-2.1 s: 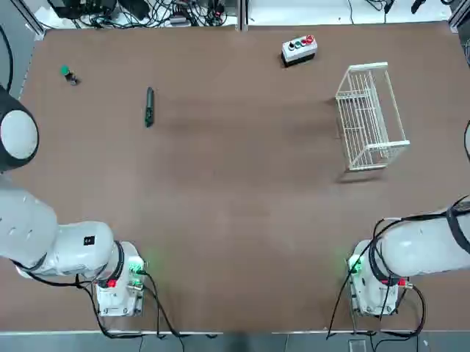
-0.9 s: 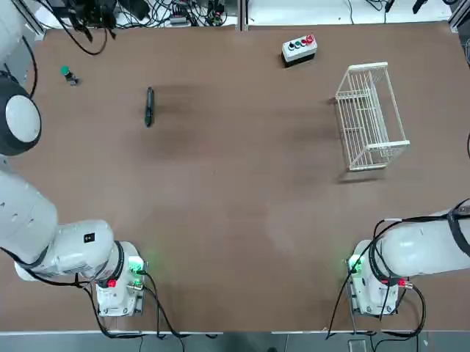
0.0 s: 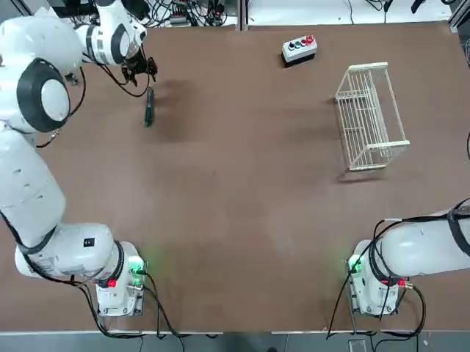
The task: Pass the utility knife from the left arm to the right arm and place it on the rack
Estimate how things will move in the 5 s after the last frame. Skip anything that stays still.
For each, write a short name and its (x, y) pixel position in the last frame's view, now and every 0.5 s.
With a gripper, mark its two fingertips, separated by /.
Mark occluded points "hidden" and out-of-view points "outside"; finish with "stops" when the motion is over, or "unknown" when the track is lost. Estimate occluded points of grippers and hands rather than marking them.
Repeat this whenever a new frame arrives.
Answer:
dark green utility knife: (149, 107) (149, 107) (149, 107) (149, 107) (149, 107) (149, 107) (147, 100) (159, 83) (175, 62) (199, 52) (218, 46)
left gripper: (136, 86)/(155, 81) (139, 94)/(156, 91) (141, 97)/(157, 94) (142, 99)/(155, 97) (143, 102)/(155, 100) (145, 103)/(153, 101) (144, 95)/(151, 94) (154, 79)/(161, 76) (167, 61)/(174, 56) (192, 56)/(197, 49) (208, 53)/(212, 45)
right gripper: (386, 12)/(413, 12) (384, 12)/(412, 12) (383, 12)/(411, 12) (379, 13)/(407, 14) (370, 17)/(397, 17) (361, 21)/(387, 21) (353, 22)/(380, 19) (338, 23)/(355, 15) (321, 23)/(327, 9) (290, 35)/(298, 16) (260, 42)/(267, 21)

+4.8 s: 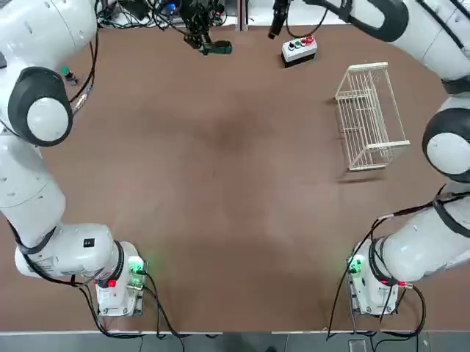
dark green utility knife: (213, 48) (225, 45) (226, 45) (227, 45) (228, 45) (228, 45) (228, 45) (228, 45) (232, 42) (267, 32) (319, 28)
left gripper: (204, 54)/(209, 45) (213, 51)/(217, 43) (215, 51)/(218, 43) (217, 51)/(220, 43) (218, 51)/(221, 43) (218, 53)/(221, 44) (217, 53)/(221, 43) (212, 50)/(220, 33) (200, 45)/(213, 22) (180, 37)/(195, 16) outside
right gripper: (271, 38)/(278, 18) (245, 48)/(250, 27) (240, 51)/(245, 30) (235, 55)/(241, 33) (230, 58)/(237, 36) (231, 54)/(236, 41) (231, 53)/(235, 42) (231, 52)/(235, 42) (234, 49)/(238, 39) (268, 38)/(271, 29) (318, 33)/(321, 25)

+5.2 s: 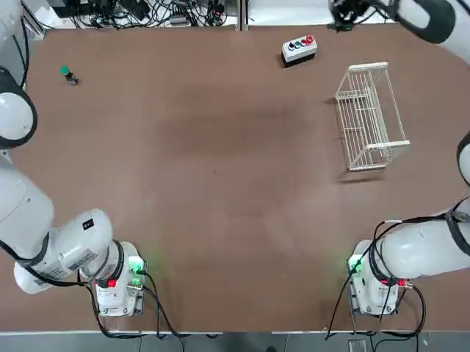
dark green utility knife: (340, 26) (375, 56) (374, 81) (372, 87) (371, 90) (371, 93) (370, 97) (369, 99) stops
right gripper: (339, 32)/(342, 23) (375, 60)/(376, 53) (373, 84)/(376, 77) (371, 90)/(375, 84) (370, 93)/(375, 87) (369, 97)/(375, 91) (367, 101)/(374, 97) (366, 105)/(373, 102) (361, 109)/(379, 107) (365, 98)/(386, 98) (386, 60)/(411, 60)

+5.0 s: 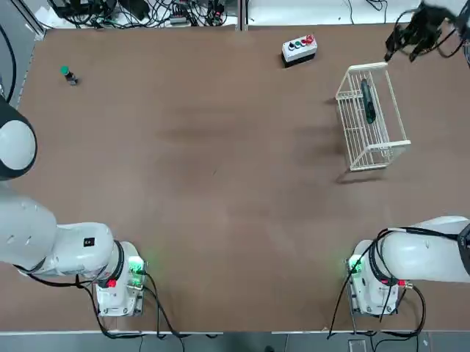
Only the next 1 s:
right gripper: (386, 60)/(411, 60) (398, 16)/(427, 19) outside

